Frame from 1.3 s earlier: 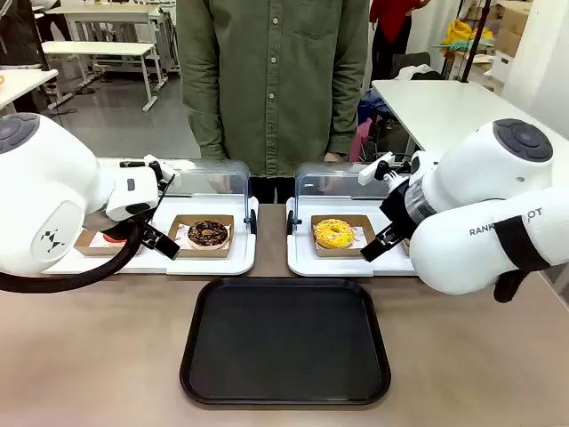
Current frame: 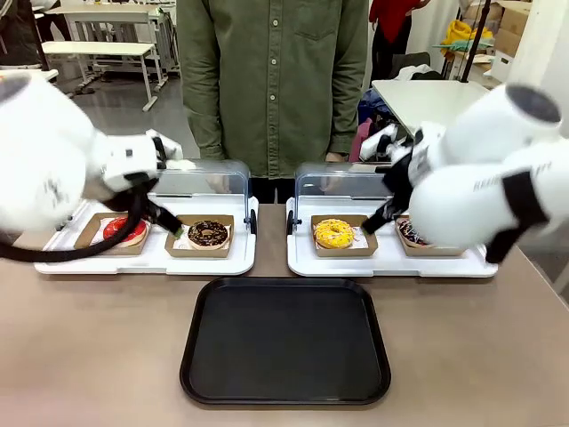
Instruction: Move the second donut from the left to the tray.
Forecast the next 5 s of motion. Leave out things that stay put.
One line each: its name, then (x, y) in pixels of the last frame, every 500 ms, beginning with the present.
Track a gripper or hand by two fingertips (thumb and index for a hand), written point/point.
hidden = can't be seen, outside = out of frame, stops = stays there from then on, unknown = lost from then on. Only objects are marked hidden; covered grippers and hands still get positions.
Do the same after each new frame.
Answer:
left gripper: (181, 234)/(157, 204) (120, 203)/(104, 181) (58, 172)/(51, 159) (9, 147)/(8, 141) stops
right gripper: (363, 233)/(387, 203) (430, 209)/(446, 184) (497, 185)/(505, 165) (552, 166)/(553, 150) (554, 167)/(555, 151) (557, 168)/(557, 152) stops
hand on the left: (228, 189)/(221, 194) (227, 189)/(221, 194) (227, 189)/(221, 194) (227, 189)/(220, 194) (226, 188)/(220, 194) (225, 188)/(219, 193) (225, 188)/(219, 193) (225, 188)/(219, 193) (225, 188)/(219, 193) (227, 178)/(220, 185) (226, 154)/(220, 167)

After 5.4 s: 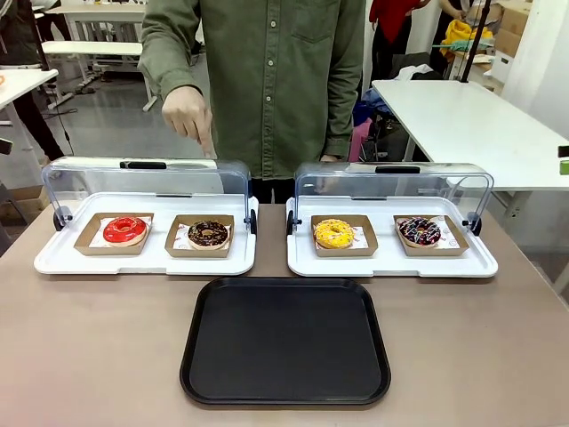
left gripper: (11, 150)/(12, 143) (11, 150)/(12, 143) (11, 150)/(12, 143) (12, 147)/(17, 136) (34, 141)/(57, 115) (114, 198)/(132, 165) (167, 253)/(177, 217) (173, 257)/(184, 223) (173, 260)/(183, 227) stops
hand on the right: (318, 185)/(321, 193) (315, 184)/(318, 192) (312, 182)/(315, 191) (314, 183)/(317, 191) (331, 188)/(335, 195) (330, 186)/(334, 194) (330, 184)/(333, 193) stops

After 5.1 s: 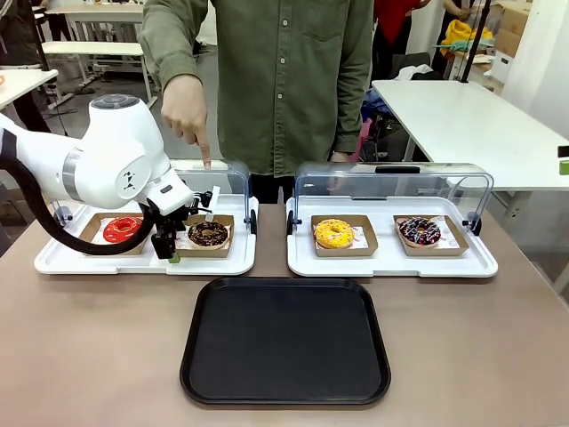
chocolate sprinkle donut in cardboard box: (203, 236) (203, 234) (203, 233) (203, 231) (200, 228) (198, 224) (194, 225) (217, 245) (263, 274) (284, 301) (293, 314)
left gripper: (176, 262)/(184, 231) (177, 259)/(183, 235) (178, 256)/(183, 238) (180, 253)/(182, 242) (177, 249)/(180, 239) (174, 246)/(177, 236) (169, 251)/(172, 240) (192, 274)/(195, 262) (234, 307)/(237, 294) (253, 338)/(256, 326) (261, 348)/(264, 335)
hand on the left: (201, 141)/(208, 168) (202, 141)/(208, 168) (203, 141)/(208, 168) (204, 141)/(208, 168) (217, 157)/(217, 177) (230, 173)/(226, 185) (236, 181)/(231, 189) (235, 181)/(230, 189) (232, 181)/(227, 189) stops

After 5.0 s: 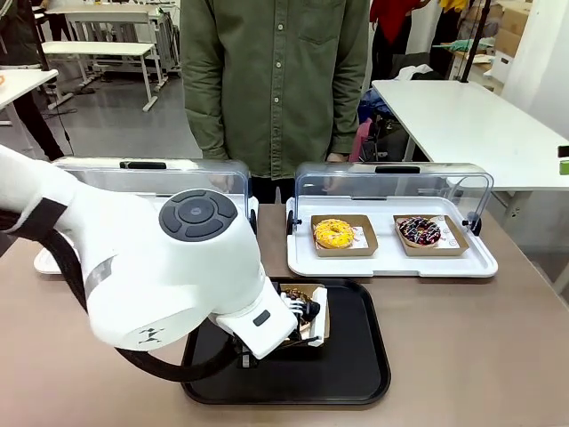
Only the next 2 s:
left gripper: (261, 348)/(264, 335) (267, 350)/(269, 337) (269, 354)/(270, 327) (267, 354)/(272, 316) (266, 354)/(273, 308)

